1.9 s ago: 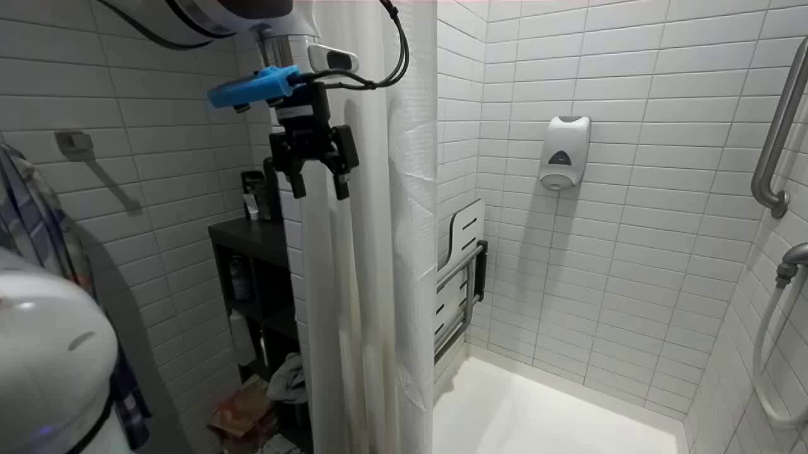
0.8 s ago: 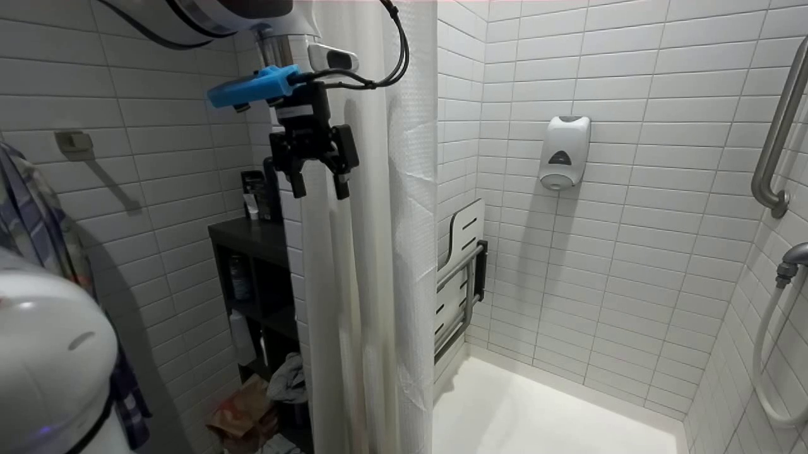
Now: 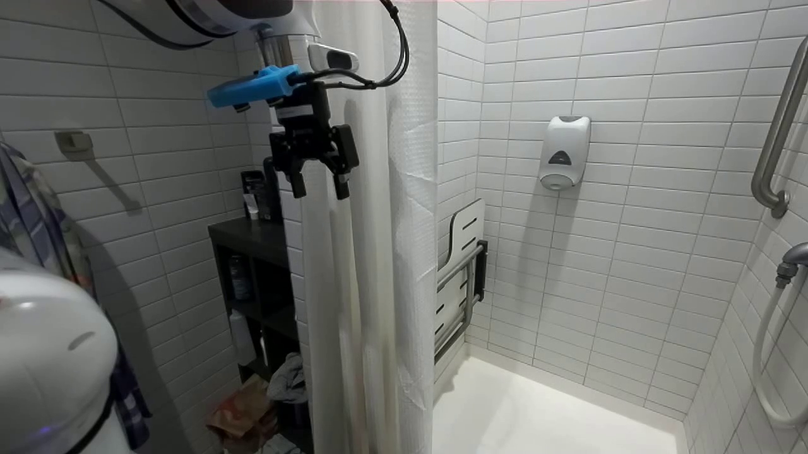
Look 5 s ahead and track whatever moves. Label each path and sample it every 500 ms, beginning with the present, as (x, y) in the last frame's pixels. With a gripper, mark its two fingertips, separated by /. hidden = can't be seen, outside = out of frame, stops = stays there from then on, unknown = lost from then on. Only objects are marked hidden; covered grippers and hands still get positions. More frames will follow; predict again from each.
gripper: (344, 199)/(303, 198) (341, 201)/(300, 200) (260, 238)/(221, 238) (208, 253)/(163, 252) (153, 248)/(96, 244) (83, 259)/(11, 258) (30, 269)/outside (10, 248)/outside (3, 227)/outside outside outside

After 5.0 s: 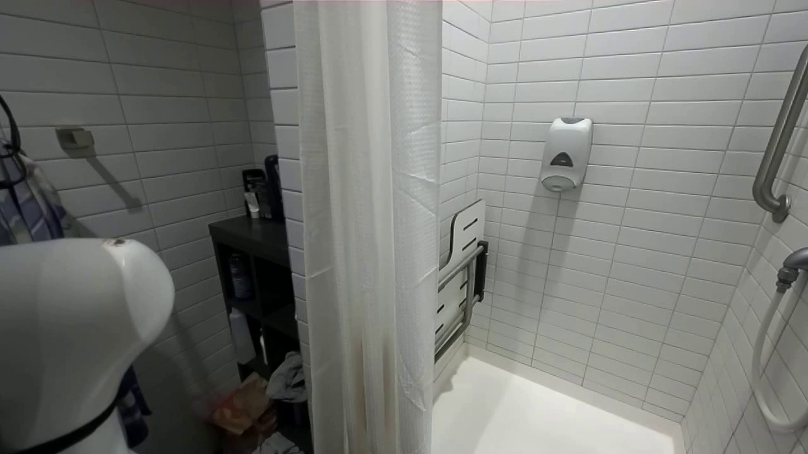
purple and green patterned towel: (61, 303) (61, 303) (61, 303) (61, 303) (61, 303) (61, 303) (62, 303) (66, 305) (67, 302) (70, 291) (74, 270)
gripper: outside (35, 193)/outside (31, 190)/outside (47, 193)/outside (35, 209)/outside (27, 208)/outside (28, 209)/outside (19, 211)/(10, 211) (19, 205)/(12, 206) (6, 178)/outside outside

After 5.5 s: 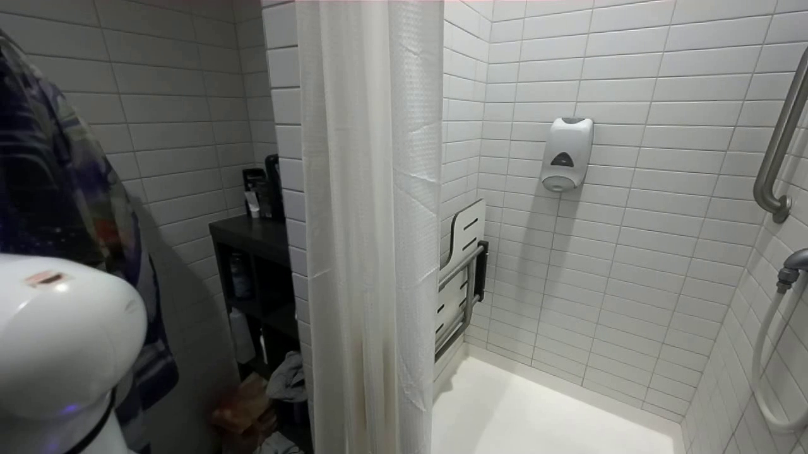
purple and green patterned towel: (77, 251) (129, 225) (227, 213) (291, 214) (361, 219) (452, 231) (489, 243) (512, 242) (514, 248) (498, 253) (492, 252)
gripper: outside outside outside outside outside outside outside (520, 38)/(518, 36) (518, 36)/(515, 34) (514, 31)/(511, 30) (506, 31)/(503, 30)

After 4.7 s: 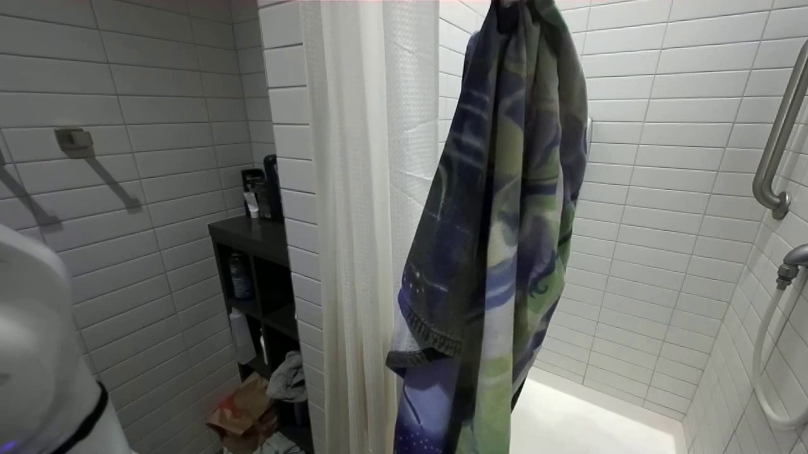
gripper: (510, 31)/(507, 30) (504, 31)/(501, 30) (504, 31)/(501, 29) (504, 33)/(500, 32) (497, 38)/(493, 36) stops

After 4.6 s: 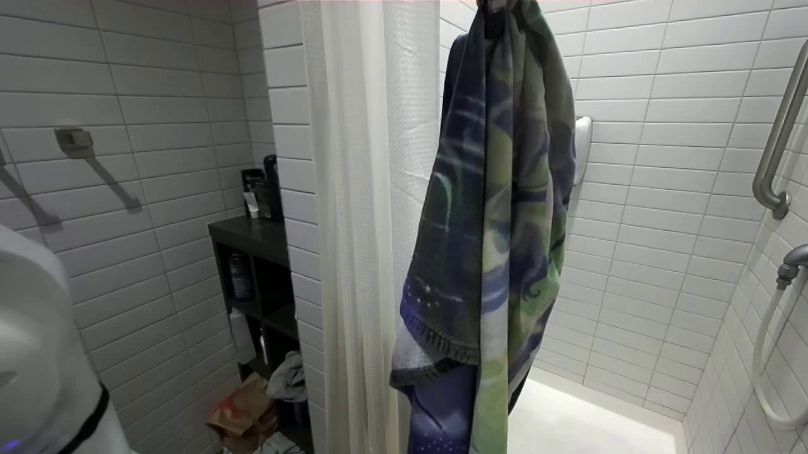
purple and green patterned towel: (487, 256) (487, 256) (487, 256) (487, 256) (497, 252) (549, 220) (579, 205) (631, 207) (703, 232) (736, 245) (696, 232)
gripper: (495, 38)/(492, 36) (495, 38)/(492, 36) (495, 38)/(492, 36) (495, 40)/(491, 39) (510, 42)/(507, 40) outside outside outside outside outside outside

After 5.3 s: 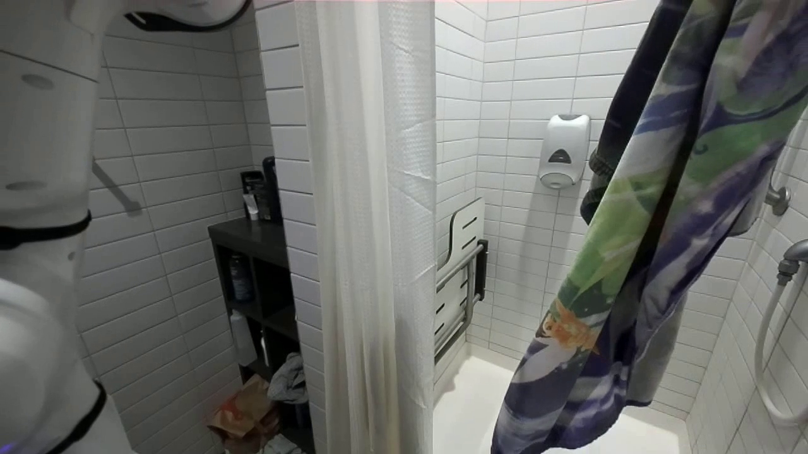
purple and green patterned towel: (655, 214) (692, 220) (705, 228) (688, 233) (667, 240) (627, 258) (566, 270) (510, 258) (434, 266) (432, 259) (464, 248)
white shower curtain: (375, 224) (375, 224) (375, 224) (375, 224) (375, 224) (375, 224) (375, 224) (375, 224) (363, 224) (353, 224) (357, 227)
gripper: outside outside outside outside outside (641, 53)/(637, 53) (583, 74)/(579, 74) (508, 68)/(504, 67) (423, 82)/(420, 80) (434, 82)/(431, 81) (445, 61)/(442, 60)

